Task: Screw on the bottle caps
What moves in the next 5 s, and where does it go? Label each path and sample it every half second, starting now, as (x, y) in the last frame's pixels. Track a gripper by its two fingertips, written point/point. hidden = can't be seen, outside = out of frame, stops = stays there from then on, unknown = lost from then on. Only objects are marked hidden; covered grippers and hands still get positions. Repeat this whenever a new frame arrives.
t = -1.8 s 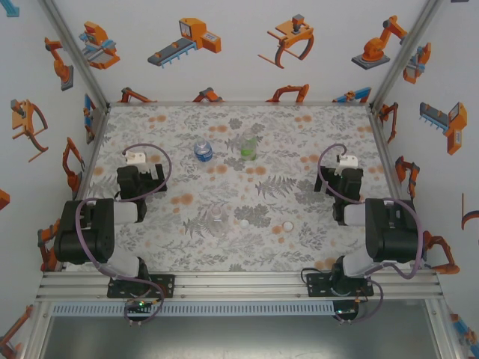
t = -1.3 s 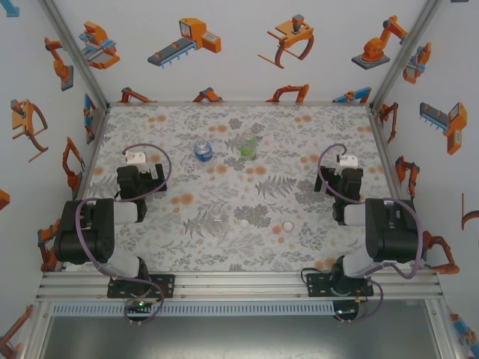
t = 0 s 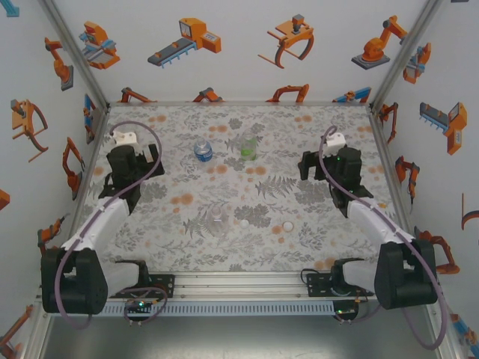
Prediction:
clear bottle with green label: (249, 147) (249, 147) (249, 147) (249, 147) (249, 147) (252, 146) (256, 151) (258, 158) (253, 160) stops
robot's left gripper: (129, 156)/(155, 150) (132, 151)/(159, 148) (133, 158)/(160, 156) (130, 158)/(157, 155) (131, 159)/(158, 155) (133, 156)/(160, 154) (161, 138)/(184, 143) (207, 133)/(218, 152) (239, 148)/(240, 178) (259, 156)/(256, 177) (261, 158)/(259, 174)
robot's right gripper: (302, 153)/(325, 149) (258, 176)/(272, 162) (249, 141)/(268, 134) (242, 132)/(261, 128) (243, 134)/(257, 133) (247, 134)/(260, 132) (248, 137)/(260, 130) (246, 149)/(256, 138) (246, 152)/(252, 138) (244, 156)/(247, 142) (247, 154)/(253, 133)

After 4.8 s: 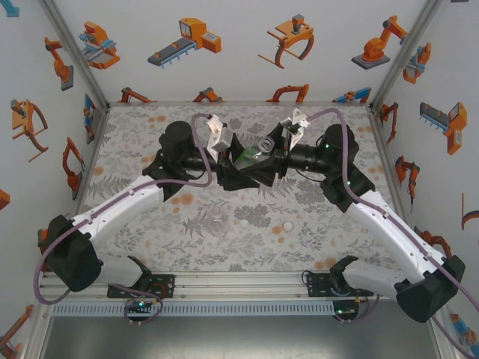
clear bottle with green label: (250, 159) (252, 157) (250, 157) (249, 158) (250, 158) (242, 154) (222, 147) (212, 153) stops
robot's left gripper: (261, 161)/(258, 176) (261, 156)/(259, 173) (262, 153)/(260, 172) (262, 157)/(260, 173) (262, 159)/(260, 174) (253, 156)/(253, 169) (229, 148)/(231, 160) (218, 152)/(222, 164) stops
robot's right gripper: (244, 156)/(248, 140) (252, 144)/(257, 127) (248, 141)/(252, 129) (247, 143)/(250, 131) (249, 142)/(252, 129) (253, 146)/(262, 128) (263, 153)/(277, 145) (279, 185)/(290, 185) (282, 206)/(293, 207) (262, 233)/(275, 230) (258, 242)/(269, 239)

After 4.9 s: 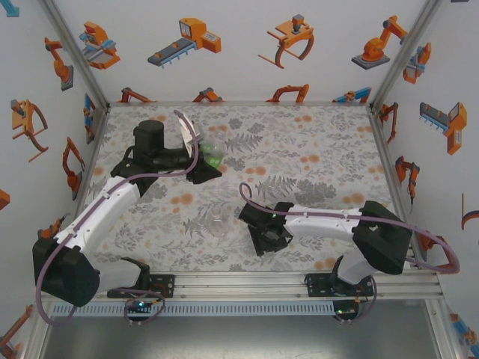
robot's right gripper: (257, 242)/(270, 239) (259, 235)/(268, 233) (272, 192)/(280, 192) (273, 184)/(281, 183) stops

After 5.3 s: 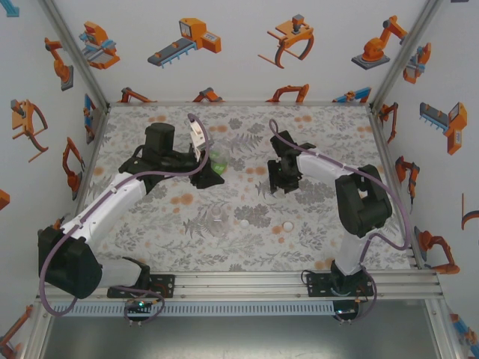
clear bottle with green label: (218, 159) (218, 160) (218, 161) (219, 161) (218, 160) (212, 162) (204, 165) (202, 166) (204, 167) (207, 171) (217, 175)
translucent bottle cap: (267, 199) (267, 199) (267, 199) (267, 199) (267, 199) (267, 199) (267, 199) (266, 200) (266, 199) (266, 196) (266, 182)
robot's left gripper: (223, 160)/(227, 171) (224, 160)/(228, 171) (224, 161)/(228, 172) (224, 161)/(228, 172) (223, 160)/(227, 171) (213, 156)/(220, 167) (204, 164)/(212, 175) (204, 163)/(212, 174) (204, 164)/(212, 175) (209, 166)/(216, 178) (222, 170)/(224, 185)
robot's right gripper: (272, 181)/(283, 181) (273, 181)/(284, 181) (273, 183)/(284, 183) (274, 185)/(278, 185) (260, 186)/(264, 188) (273, 186)/(283, 188) (259, 180)/(271, 180) (258, 188)/(268, 187) (258, 189)/(266, 188) (257, 183)/(265, 181) (258, 172)/(264, 164)

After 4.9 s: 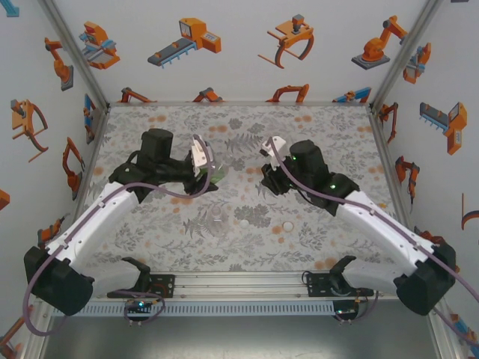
clear bottle with green label: (214, 172) (225, 182) (229, 186) (231, 187) (232, 188) (233, 188) (231, 182) (231, 177) (231, 180) (231, 188) (231, 188)
translucent bottle cap: (267, 186) (263, 179) (258, 181) (255, 183) (253, 185) (252, 186) (248, 174) (246, 167) (246, 171) (248, 181) (249, 182)
robot's left gripper: (220, 166)/(223, 181) (231, 175)/(230, 191) (237, 183)/(235, 198) (239, 184)/(236, 199) (238, 186)/(235, 201) (241, 186)/(237, 202) (240, 178)/(239, 193) (235, 171)/(236, 185) (241, 176)/(240, 191) (240, 184)/(237, 199) (240, 185)/(237, 200)
robot's right gripper: (257, 172)/(264, 165) (255, 184)/(258, 172) (251, 183)/(252, 171) (247, 188)/(248, 176) (246, 189)/(246, 177) (246, 191)/(246, 178) (243, 168)/(248, 159) (251, 151)/(258, 156) (250, 149)/(265, 145) (248, 181)/(252, 162) (243, 186)/(244, 171)

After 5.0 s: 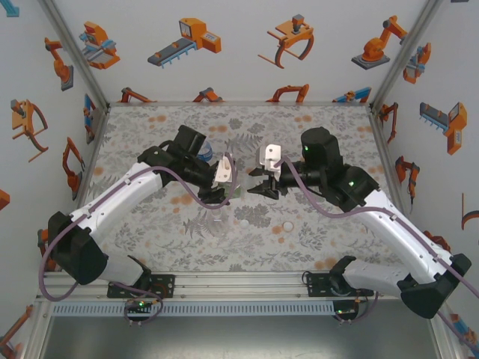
translucent bottle cap: (249, 182) (248, 176) (246, 170) (246, 169) (247, 180) (249, 184) (249, 184) (245, 180) (245, 180) (247, 183) (249, 185)
robot's left gripper: (240, 185)/(237, 200) (238, 185)/(235, 199) (232, 178)/(232, 192) (239, 178)/(238, 193) (240, 184)/(237, 199) (240, 187)/(237, 202) (241, 189)/(237, 203) (237, 182)/(236, 196) (239, 181)/(238, 195) (241, 187)/(238, 201) (241, 190)/(237, 204)
robot's right gripper: (243, 186)/(244, 171) (242, 174)/(246, 165) (247, 157)/(253, 162) (250, 149)/(261, 147) (249, 183)/(251, 166) (243, 189)/(243, 173) (241, 186)/(242, 174) (247, 161)/(255, 163) (247, 155)/(258, 157) (244, 182)/(250, 164) (243, 190)/(245, 173)

